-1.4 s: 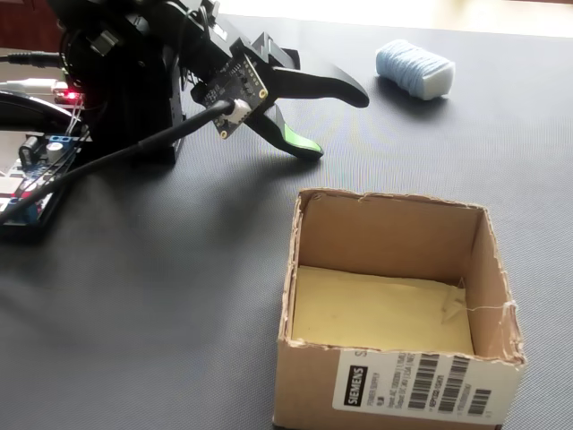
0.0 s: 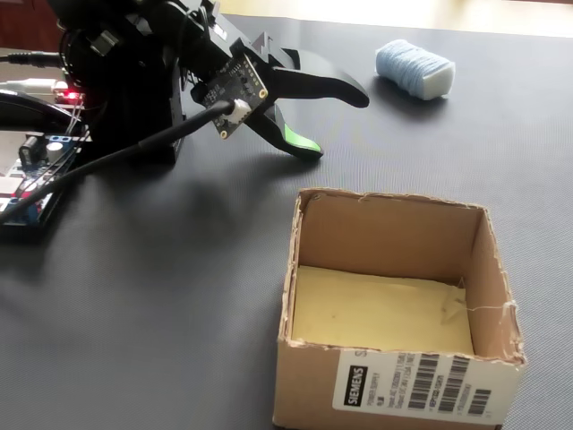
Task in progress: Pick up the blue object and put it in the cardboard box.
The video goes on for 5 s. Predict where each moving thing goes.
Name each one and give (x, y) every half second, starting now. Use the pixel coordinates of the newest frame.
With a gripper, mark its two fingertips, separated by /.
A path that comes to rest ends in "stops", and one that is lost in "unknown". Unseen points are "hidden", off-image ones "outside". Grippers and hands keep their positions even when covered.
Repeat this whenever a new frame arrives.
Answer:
light blue yarn-wrapped foam block: (415, 69) (415, 69) (415, 69) (415, 69) (415, 69) (415, 69) (415, 69) (417, 69) (418, 69) (432, 50) (456, 17)
black robot gripper: (321, 153)/(366, 103) (321, 153)/(366, 103) (321, 153)/(366, 103) (320, 147)/(364, 95) (324, 112)/(354, 65) (333, 61)/(339, 24) (375, 28)/(347, 41) (420, 39)/(372, 79) (432, 56)/(391, 87) (439, 51)/(425, 57) (452, 36)/(472, 10)

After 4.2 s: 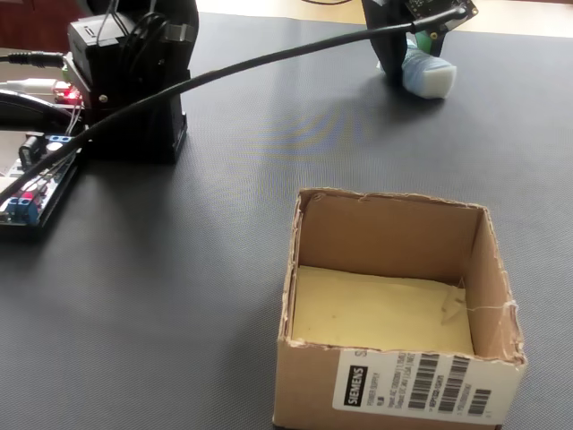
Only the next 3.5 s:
light blue yarn-wrapped foam block: (417, 69) (442, 37) (453, 27) (413, 109) (402, 220) (421, 306) (424, 323) (424, 323)
black robot gripper: (432, 60)/(397, 86) (444, 45)/(444, 38) (446, 48)/(475, 17) (401, 121)/(443, 100) (395, 159)/(438, 134) (419, 145)/(465, 82) (410, 110)/(452, 39) (356, 132)/(399, 72)

